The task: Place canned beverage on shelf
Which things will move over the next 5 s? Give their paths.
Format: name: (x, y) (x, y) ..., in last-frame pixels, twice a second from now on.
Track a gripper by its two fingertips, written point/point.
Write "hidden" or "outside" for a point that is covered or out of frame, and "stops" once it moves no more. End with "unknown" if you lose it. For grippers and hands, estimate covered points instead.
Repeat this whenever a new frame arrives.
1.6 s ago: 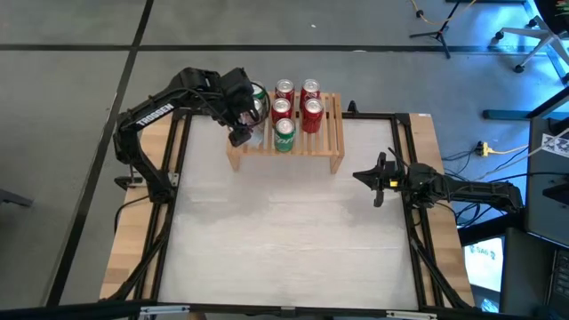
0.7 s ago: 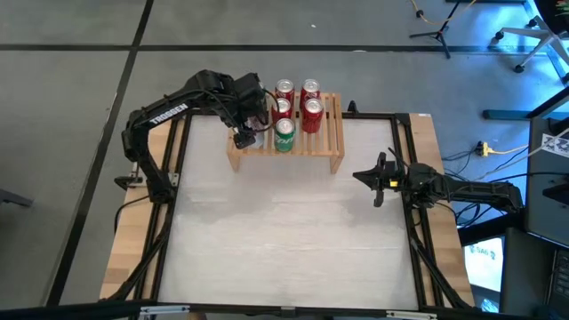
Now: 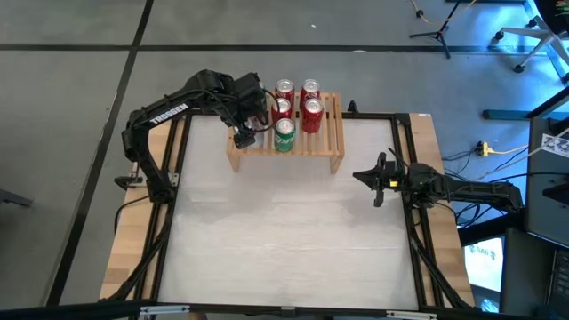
robot's left gripper: (244, 120)/(250, 137) (245, 119)/(252, 137) (247, 118)/(254, 136) (245, 118)/(251, 136) (236, 110)/(244, 129) (216, 102)/(226, 120) (218, 117)/(227, 133) (227, 123)/(232, 132) (234, 123)/(238, 130) (236, 126)/(240, 133) (228, 122)/(231, 129)

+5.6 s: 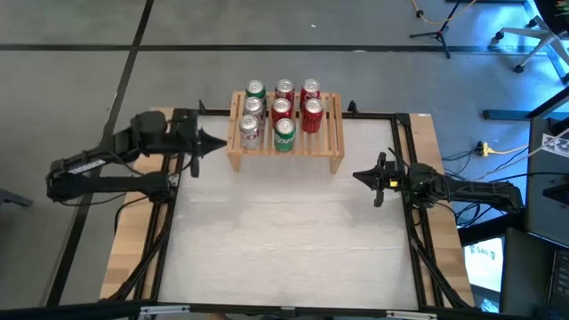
robot's left gripper: (228, 142)/(228, 142) (218, 155)/(218, 155) (217, 161)/(217, 161) (219, 163)/(219, 163) (225, 173)/(225, 173) (225, 177)/(225, 177) (225, 177)/(225, 177) (225, 178)/(225, 178) (224, 184)/(224, 184) (226, 175)/(226, 175) (226, 177)/(226, 177)

